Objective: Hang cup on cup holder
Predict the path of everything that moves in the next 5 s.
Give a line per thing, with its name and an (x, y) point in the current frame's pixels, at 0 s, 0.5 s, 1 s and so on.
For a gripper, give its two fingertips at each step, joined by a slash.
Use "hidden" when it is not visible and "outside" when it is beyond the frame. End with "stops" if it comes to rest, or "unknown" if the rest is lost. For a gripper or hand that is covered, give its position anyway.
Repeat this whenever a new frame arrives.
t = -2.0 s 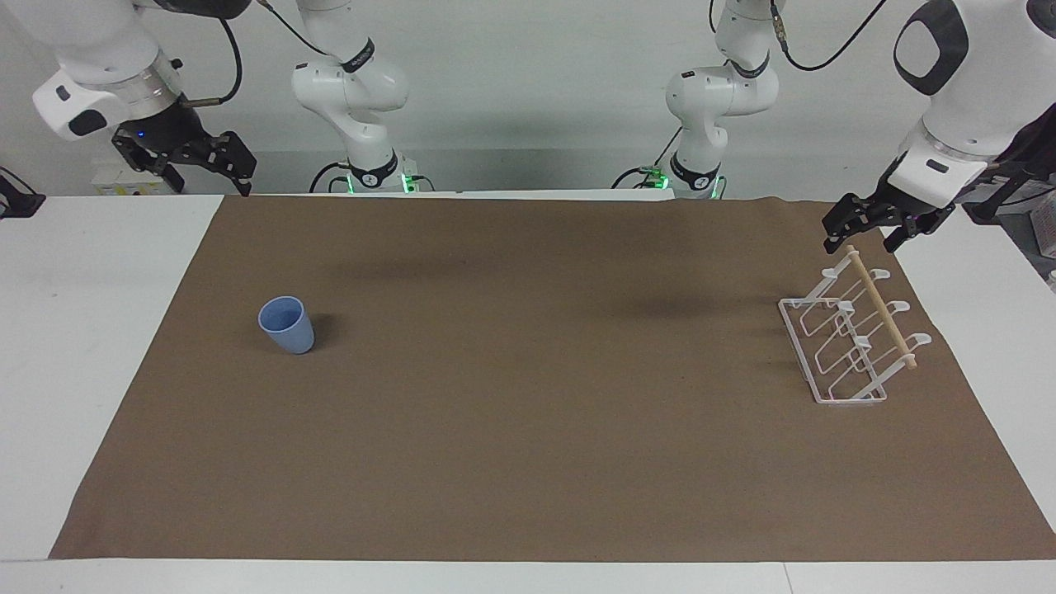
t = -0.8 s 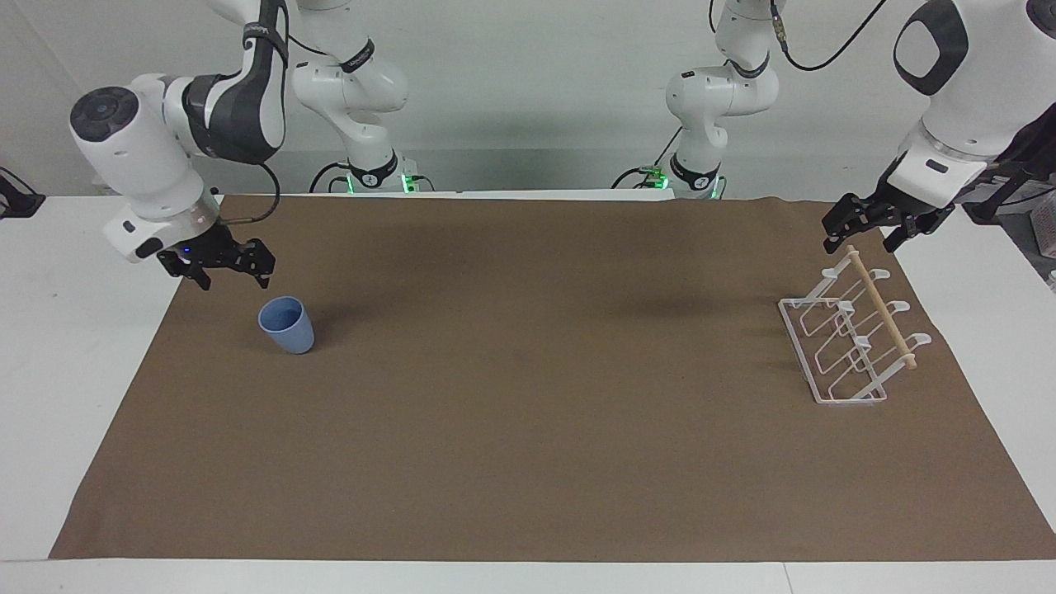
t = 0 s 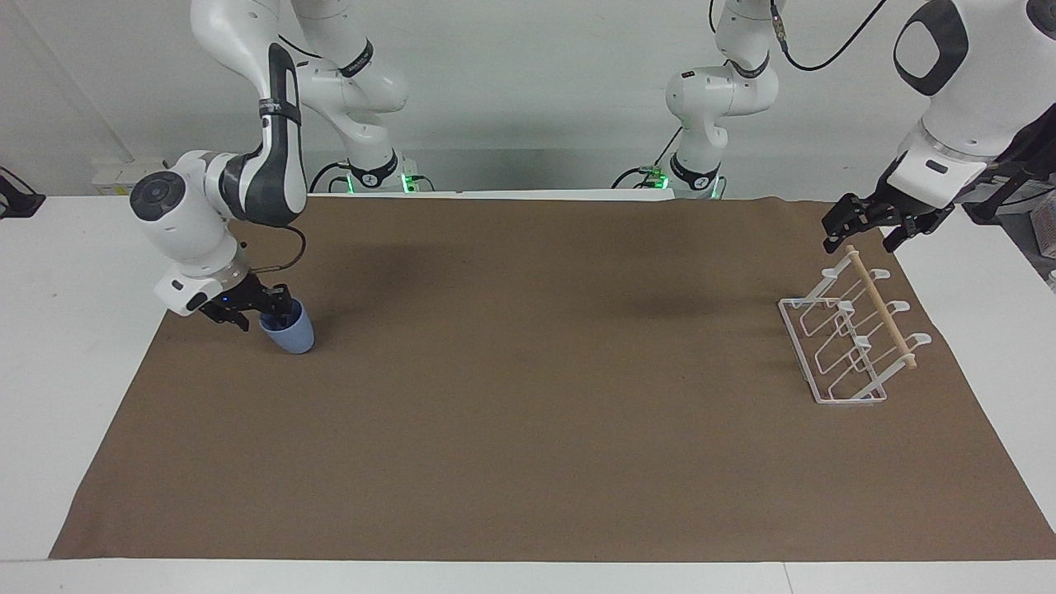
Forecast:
blue cup: (287, 325) (291, 324) (363, 283) (460, 240) (544, 218) (585, 218) (597, 215) (595, 216) (594, 216) (595, 218) (664, 246)
robot's left gripper: (831, 247)/(888, 246) (829, 245)/(884, 244) (830, 246)/(885, 242) (769, 254)/(805, 236) (697, 257)/(705, 225) (645, 251)/(643, 211) (623, 245)/(620, 205) (609, 245)/(602, 207) (606, 244)/(600, 211) (608, 244)/(601, 212) (676, 266)/(669, 235)
robot's right gripper: (248, 327)/(285, 322) (269, 329)/(272, 328) (344, 291)/(346, 290) (453, 248)/(455, 247) (525, 225)/(526, 225) (569, 224)/(570, 224) (580, 219)/(582, 219) (580, 219)/(582, 219) (579, 221)/(580, 221) (536, 228)/(556, 220) (377, 256)/(420, 251)

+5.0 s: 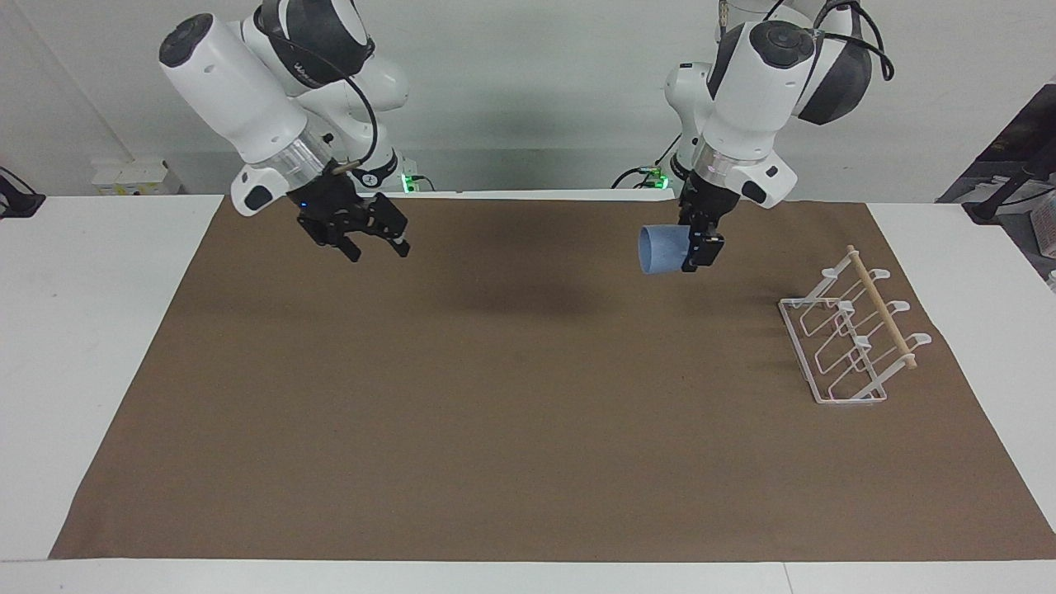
blue cup: (672, 249) (806, 275) (894, 300) (889, 321) (875, 332) (866, 338) (849, 355) stops
robot's left gripper: (687, 268)/(679, 237) (829, 288)/(815, 256) (927, 314)/(912, 277) (907, 339)/(896, 302) (896, 348)/(886, 311) (886, 354)/(877, 316) (889, 357)/(878, 310) (905, 350)/(892, 300) (858, 341)/(862, 291) (794, 334)/(814, 292) (807, 300)/(846, 276)
robot's right gripper: (362, 258)/(407, 253) (228, 215)/(287, 219) (214, 188)/(277, 191) (207, 190)/(269, 191) stops

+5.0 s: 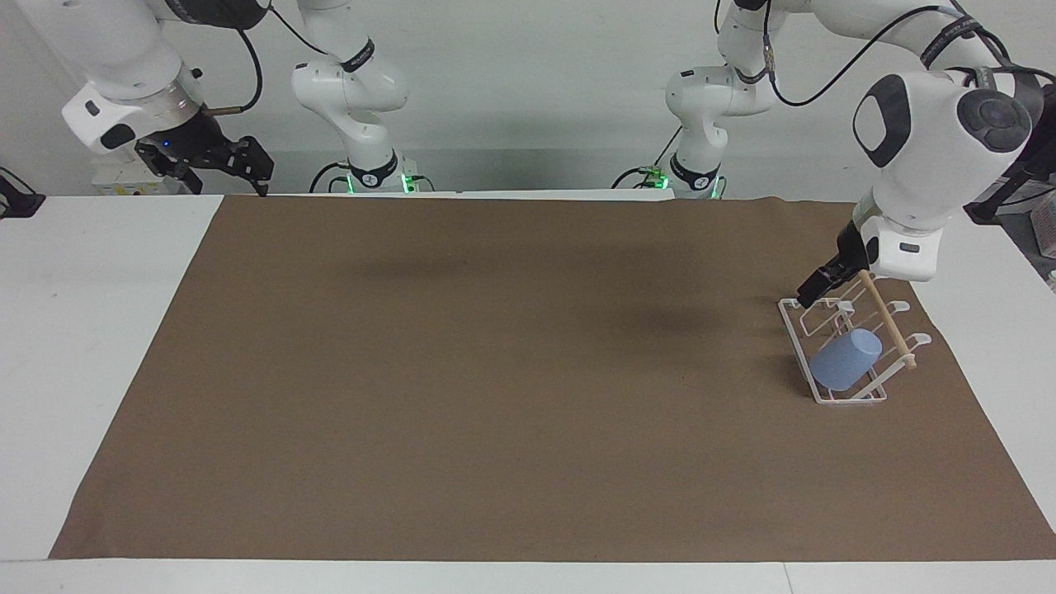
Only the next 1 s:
robot's left gripper: (806, 302)/(844, 277) (824, 260)/(880, 256) (844, 242)/(901, 237)

